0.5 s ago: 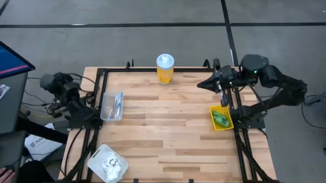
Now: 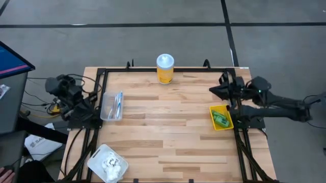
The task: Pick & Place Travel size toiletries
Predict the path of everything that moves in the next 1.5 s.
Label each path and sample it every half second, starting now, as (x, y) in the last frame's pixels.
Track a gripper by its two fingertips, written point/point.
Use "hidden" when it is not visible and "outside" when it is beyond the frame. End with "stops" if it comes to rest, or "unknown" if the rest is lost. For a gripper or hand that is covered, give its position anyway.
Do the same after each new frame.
robot's left gripper: (95, 113)/(95, 113) (109, 121)/(109, 121) (100, 137)/(100, 137) (103, 147)/(103, 147)
robot's right gripper: (207, 90)/(207, 90) (212, 91)/(212, 91) (212, 94)/(212, 94) (206, 101)/(206, 101)

